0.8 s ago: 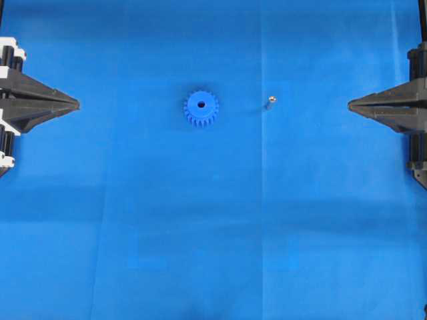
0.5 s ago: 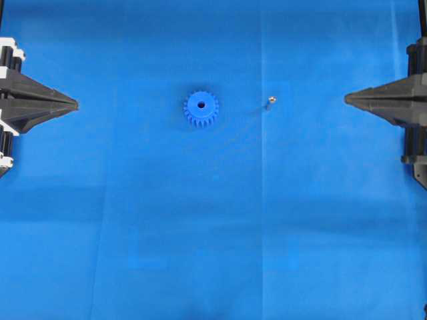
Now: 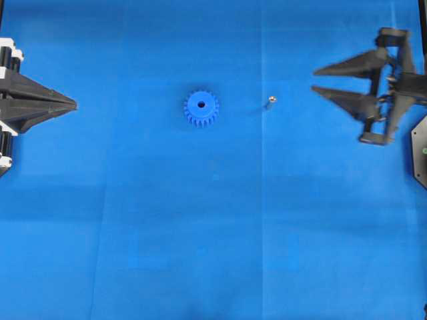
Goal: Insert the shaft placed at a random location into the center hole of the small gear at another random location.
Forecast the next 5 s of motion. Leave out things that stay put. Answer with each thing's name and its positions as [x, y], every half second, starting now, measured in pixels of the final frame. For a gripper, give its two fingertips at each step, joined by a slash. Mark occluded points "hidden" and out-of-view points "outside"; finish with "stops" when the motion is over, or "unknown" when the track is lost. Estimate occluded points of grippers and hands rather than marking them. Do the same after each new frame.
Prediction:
small metal shaft: [271, 102] [271, 102] [271, 102] [271, 102] [272, 100] [276, 92] [243, 92] [210, 92] [199, 93] [200, 98] [200, 102]
robot's right gripper: [310, 92]/[313, 72] [271, 111]/[280, 76] [261, 114]/[272, 84] [266, 103]/[268, 97] [266, 101]/[267, 97] [271, 93]/[272, 89] [246, 92]/[247, 88] [201, 93]/[202, 89] [191, 93]/[192, 89] [192, 99]/[193, 95] [193, 105]/[195, 101]

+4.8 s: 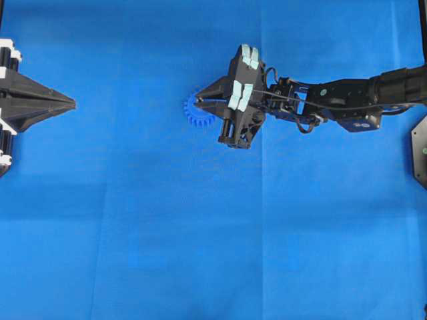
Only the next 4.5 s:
robot's right gripper: [192, 102]/[193, 99] [194, 106]/[195, 102] [191, 112]/[197, 94] [185, 117]/[196, 82] [187, 111]/[197, 74] [219, 116]/[228, 78] [252, 124]/[259, 86] stops

